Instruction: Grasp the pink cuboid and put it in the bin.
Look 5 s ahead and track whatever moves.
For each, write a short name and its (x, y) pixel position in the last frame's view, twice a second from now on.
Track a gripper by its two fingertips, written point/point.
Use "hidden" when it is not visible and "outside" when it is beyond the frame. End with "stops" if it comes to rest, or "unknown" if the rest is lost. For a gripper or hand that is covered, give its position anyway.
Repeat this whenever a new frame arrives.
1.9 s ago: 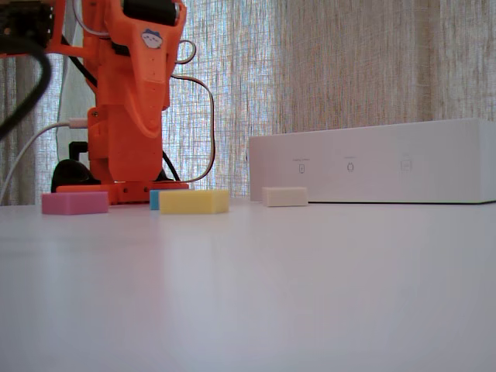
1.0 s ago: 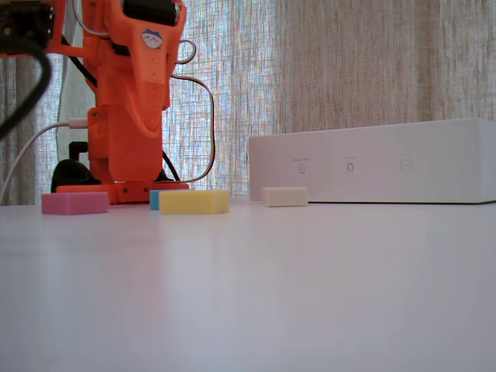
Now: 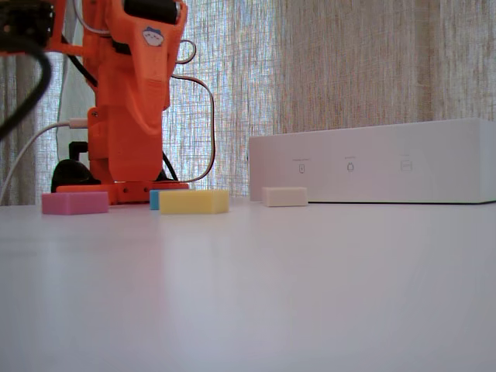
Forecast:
pink cuboid: (75, 203) (75, 203) (75, 203) (75, 203) (75, 203) (75, 203) (75, 203) (75, 203) (63, 184) hidden hidden
orange robot gripper: (154, 128)/(153, 135) outside outside outside (55, 105)/(138, 128) (28, 182)/(114, 185) (23, 206)/(109, 201) (40, 215)/(100, 207) (42, 192)/(86, 188) (109, 155)/(130, 164) (232, 119)/(214, 144)

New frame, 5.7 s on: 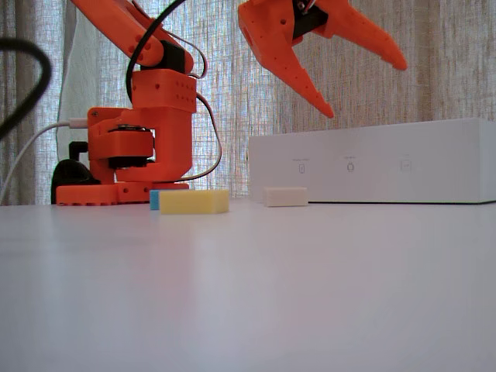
orange robot gripper: (405, 68)/(332, 117) outside outside outside (119, 95)/(119, 101) (121, 120)/(121, 127) (121, 126)/(121, 133) stops

